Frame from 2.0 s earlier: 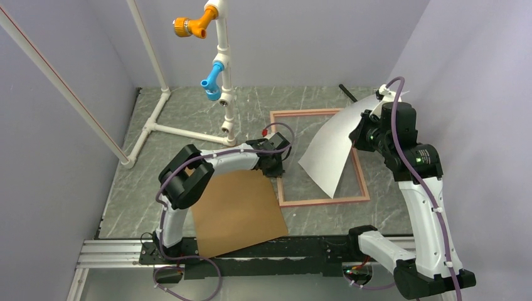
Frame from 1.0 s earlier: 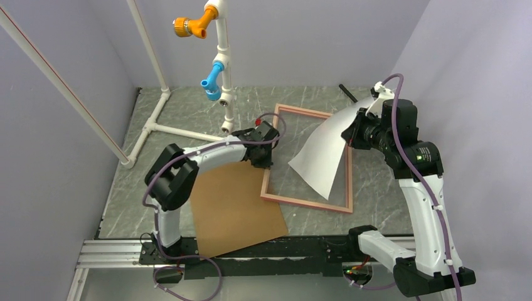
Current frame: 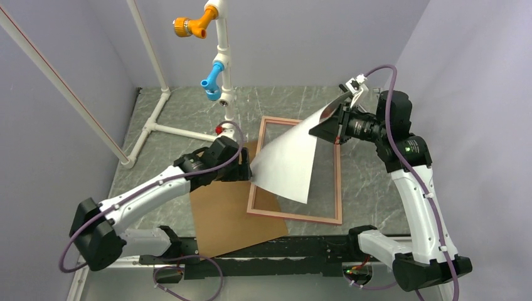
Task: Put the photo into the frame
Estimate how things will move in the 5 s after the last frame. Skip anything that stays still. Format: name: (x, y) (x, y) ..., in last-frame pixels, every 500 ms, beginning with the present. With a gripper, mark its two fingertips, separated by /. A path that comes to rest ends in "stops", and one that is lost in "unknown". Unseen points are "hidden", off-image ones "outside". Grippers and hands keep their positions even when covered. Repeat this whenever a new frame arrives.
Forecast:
white photo sheet: (294, 151) (286, 164) (289, 166) (294, 165) (295, 165) (294, 165) (294, 165) (294, 166) (296, 168) (300, 169) (311, 168)
wooden picture frame: (298, 169) (298, 169) (298, 169) (298, 169) (298, 169) (298, 169) (298, 169) (298, 169) (298, 169) (300, 169) (311, 168)
robot's left gripper: (231, 175)/(251, 174) (216, 176)/(237, 174) (218, 182)/(239, 179) (220, 185)/(240, 182) (220, 186)/(240, 184) (220, 187)/(240, 184) (219, 188)/(239, 186) (220, 190)/(240, 187) (229, 190)/(248, 188) (249, 195)/(258, 194) (263, 196)/(267, 196)
robot's right gripper: (310, 130)/(310, 130) (304, 148)/(304, 148) (320, 162)/(320, 162) (328, 159)/(329, 159) (326, 158)/(326, 158) (323, 156)/(323, 156) (322, 156)/(322, 156) (312, 149)/(333, 150) (310, 147)/(331, 148) (302, 148)/(321, 150) (303, 148)/(321, 150)

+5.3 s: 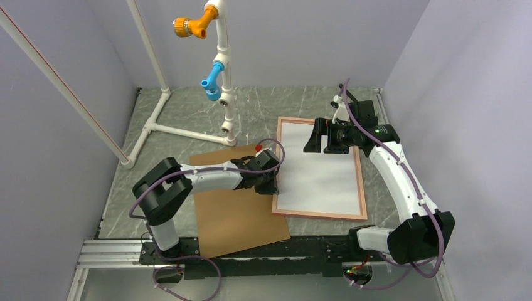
brown backing board: (237, 198) (237, 198) (238, 198) (238, 198) (238, 198) (238, 198) (238, 198) (245, 198) (257, 198) (271, 201) (273, 198)
robot's left gripper: (275, 193)/(278, 193) (285, 193)/(288, 192) (286, 189)/(299, 187) (263, 187)/(277, 183) (218, 185)/(237, 179) (188, 200)/(210, 191) (195, 209)/(216, 200) (200, 208)/(218, 200) (217, 207)/(236, 203) (227, 201)/(249, 197) (228, 206)/(248, 202)
robot's right gripper: (305, 149)/(324, 151) (309, 149)/(330, 150) (309, 149)/(330, 150) (303, 158)/(322, 160) (276, 173)/(294, 174) (262, 185)/(280, 185) (258, 192)/(277, 190) (259, 189)/(279, 188) (276, 192)/(297, 190) (297, 194)/(321, 194) (292, 197)/(310, 202)

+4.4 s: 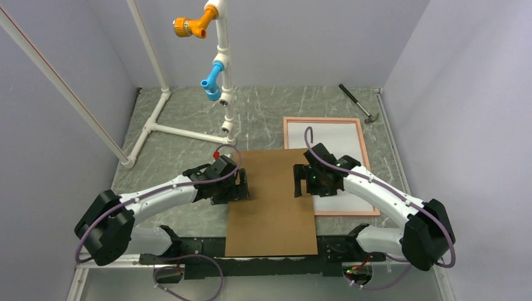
brown backing board: (271, 201) (273, 199) (275, 191) (275, 178) (271, 174) (267, 174) (265, 174) (259, 174) (245, 175) (237, 175) (231, 175)
robot's left gripper: (228, 201)/(249, 197) (227, 207)/(247, 203) (233, 203)/(251, 199) (246, 198)/(263, 195) (246, 197)/(264, 195) (237, 181)/(255, 179) (234, 148)/(252, 145) (238, 153)/(256, 150) (235, 160)/(250, 158) (234, 165)/(235, 164) (219, 165)/(219, 165)
robot's right gripper: (296, 195)/(320, 195) (292, 198)/(311, 202) (293, 184)/(309, 187) (284, 165)/(291, 165) (273, 177)/(272, 173) (270, 175)/(269, 172) (268, 174)/(268, 172) (259, 177)/(260, 176) (258, 177)/(263, 175) (269, 172)/(283, 172) (279, 180)/(298, 180)

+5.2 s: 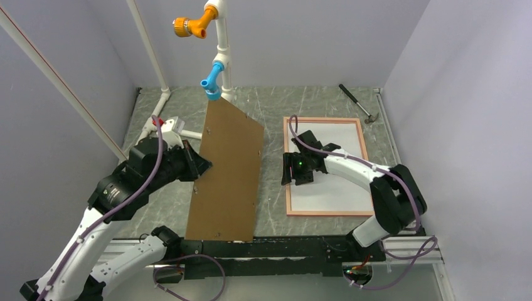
white photo sheet: (327, 165) (319, 168) (310, 171) (301, 173) (298, 173) stops
wooden picture frame: (327, 165) (319, 168) (310, 171) (301, 173) (298, 173) stops
brown backing board: (226, 171) (225, 173) (225, 174) (223, 175) (220, 179) (229, 182) (241, 184) (251, 184) (256, 183) (261, 181) (270, 178)
robot's left gripper: (212, 163)/(212, 163) (213, 166)/(213, 166) (208, 168)/(208, 168) (206, 171)/(206, 171) (201, 175)/(201, 175) (205, 182)/(205, 182) (221, 178)/(221, 178) (226, 178)/(226, 178) (231, 176)/(231, 176) (236, 174)/(236, 174) (248, 168)/(248, 168)
robot's right gripper: (282, 183)/(295, 183) (280, 182)/(285, 182) (270, 190)/(273, 190) (259, 194)/(261, 194) (250, 191)/(254, 191) (293, 163)/(307, 168) (326, 167)/(342, 176) (328, 169)/(344, 179) (328, 174)/(343, 185) (325, 178)/(341, 189) (326, 166)/(341, 177)

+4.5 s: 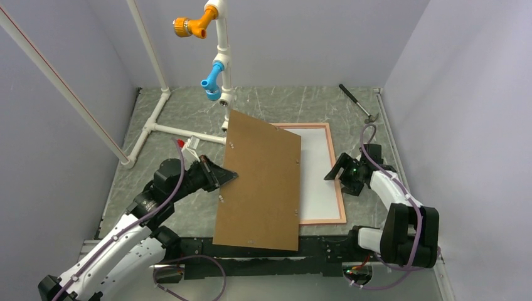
brown backing board: (261, 181) (270, 177) (280, 173) (288, 170) (293, 167) (297, 164) (297, 164) (298, 164) (298, 165) stops
robot's left gripper: (237, 174)/(237, 174) (249, 169)/(249, 169) (258, 167)/(258, 167) (263, 162)/(263, 162) (268, 157)/(268, 157) (272, 155)/(272, 155) (273, 155)/(273, 155) (272, 158)/(272, 158) (275, 156)/(275, 156) (277, 155)/(277, 155) (271, 168)/(279, 164)
robot's right gripper: (326, 178)/(341, 189) (326, 166)/(341, 177) (324, 162)/(338, 172) stops

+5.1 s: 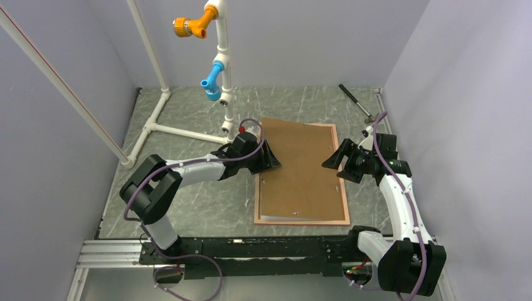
wooden picture frame: (300, 173) (302, 173) (303, 173) (303, 173) (303, 173) (302, 173) (301, 175) (293, 180) (284, 183) (277, 184) (275, 186)
brown backing board: (301, 170) (302, 171) (303, 172) (303, 173) (303, 173) (302, 173) (301, 175) (293, 180) (284, 183) (277, 184) (275, 186)
robot's left gripper: (269, 169)/(280, 165) (270, 170)/(286, 167) (264, 171)/(284, 171) (263, 167)/(284, 169) (254, 177)/(271, 178) (254, 189)/(263, 189) (258, 190)/(258, 190) (250, 197)/(250, 196) (239, 203)/(239, 203) (232, 202)/(232, 202) (223, 206)/(233, 204)
robot's right gripper: (323, 164)/(337, 174) (323, 164)/(337, 174) (323, 165)/(336, 174) (323, 166)/(336, 175) (322, 166)/(336, 175) (322, 166)/(335, 176) (321, 166)/(334, 176) (321, 167)/(334, 176) (321, 167)/(334, 177) (321, 170)/(334, 181) (314, 183)/(328, 192)

